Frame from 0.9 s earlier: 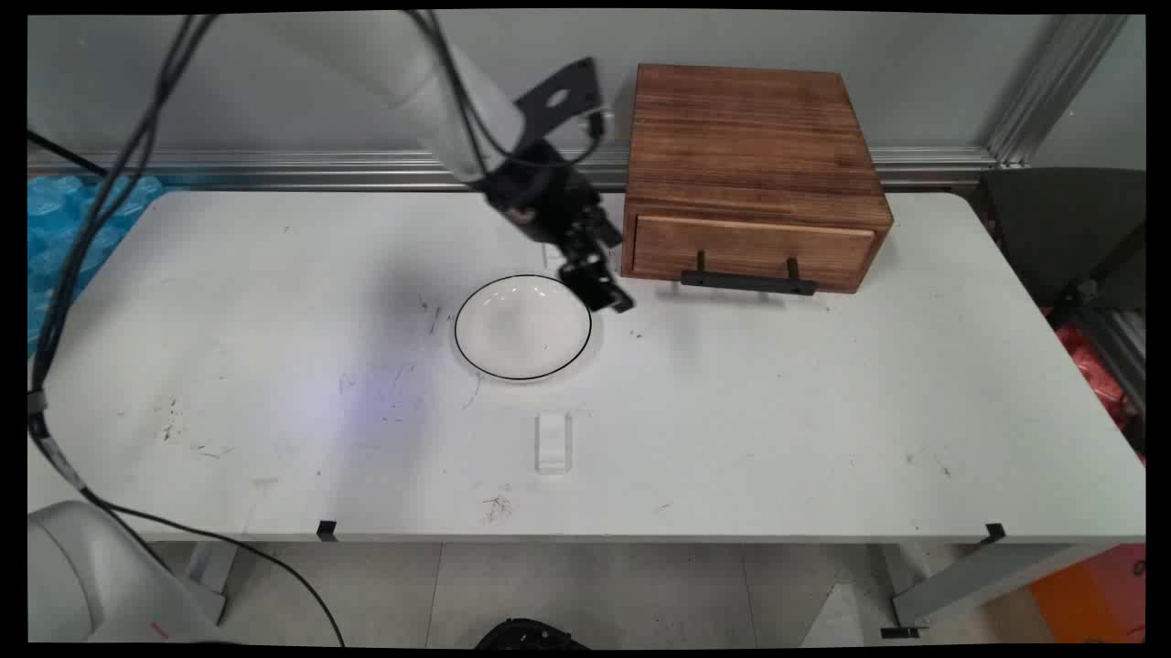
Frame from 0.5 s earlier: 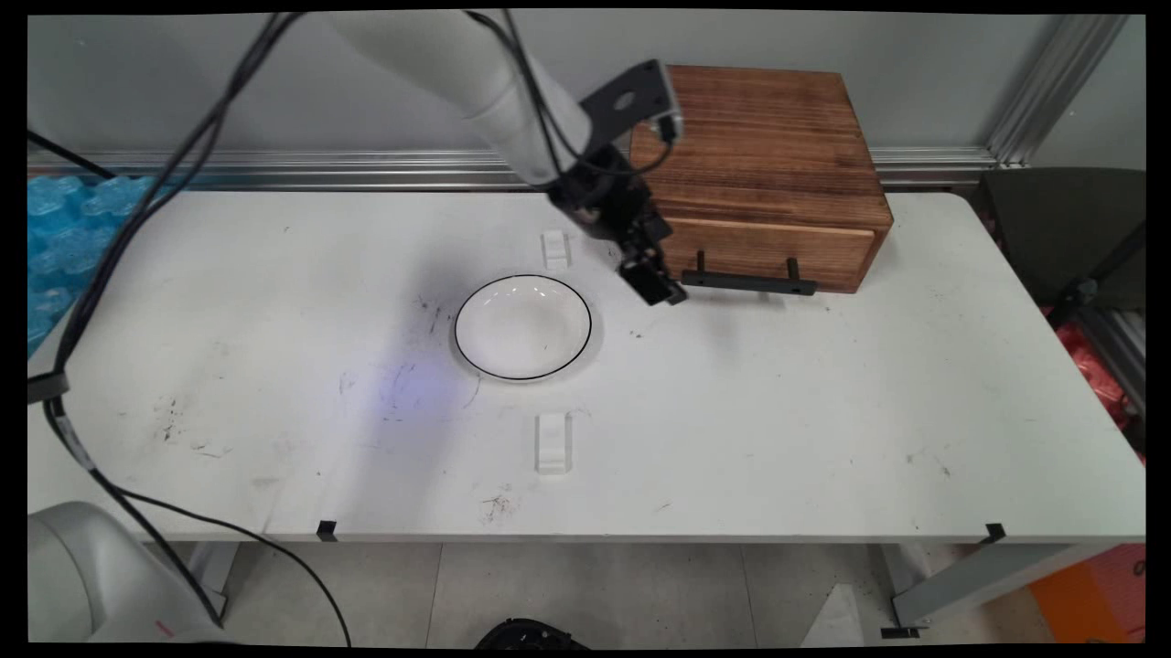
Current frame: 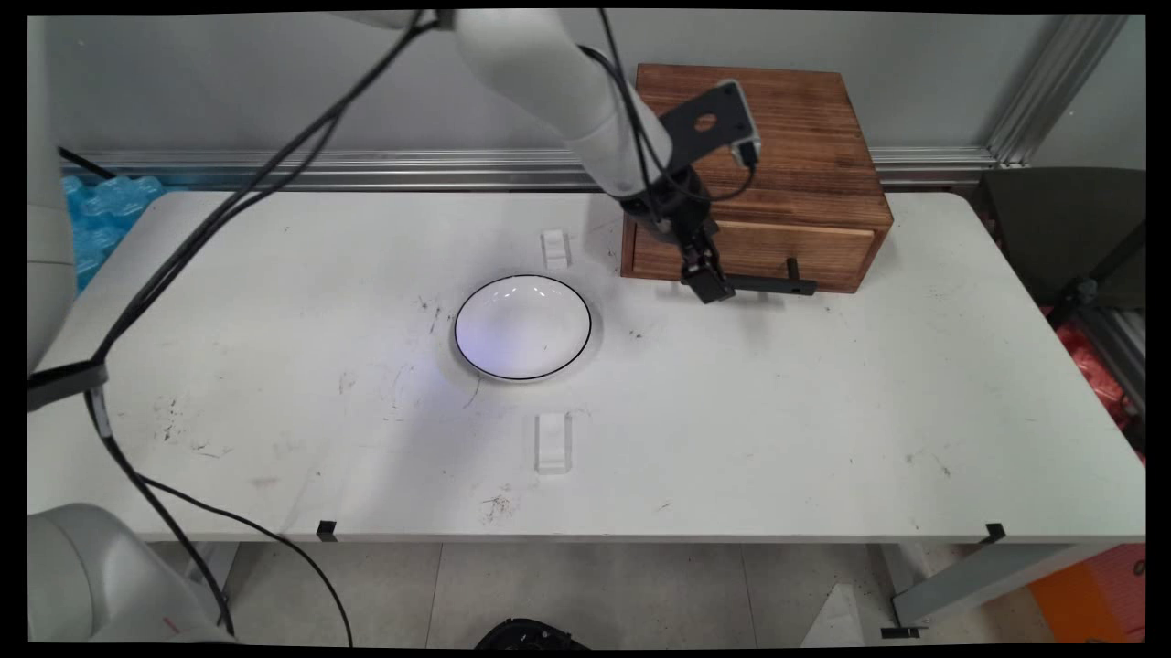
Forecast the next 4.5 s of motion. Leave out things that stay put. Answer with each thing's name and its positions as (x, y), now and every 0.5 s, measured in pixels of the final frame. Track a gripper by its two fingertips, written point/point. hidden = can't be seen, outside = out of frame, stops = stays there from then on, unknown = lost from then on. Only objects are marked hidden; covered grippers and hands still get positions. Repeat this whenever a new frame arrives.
wooden drawer with black handle: (750, 254) (750, 254) (750, 254) (750, 254) (752, 263) (755, 280) (759, 298) (763, 316) (767, 333) (769, 344)
robot gripper: (726, 294)/(714, 232) (736, 307)/(729, 244) (739, 325)/(736, 263) (739, 339)/(737, 275) (736, 364)/(734, 300) (725, 403)/(725, 336) (725, 444)/(723, 375) (732, 483)/(728, 412) (736, 523)/(732, 446) (734, 549)/(732, 469)

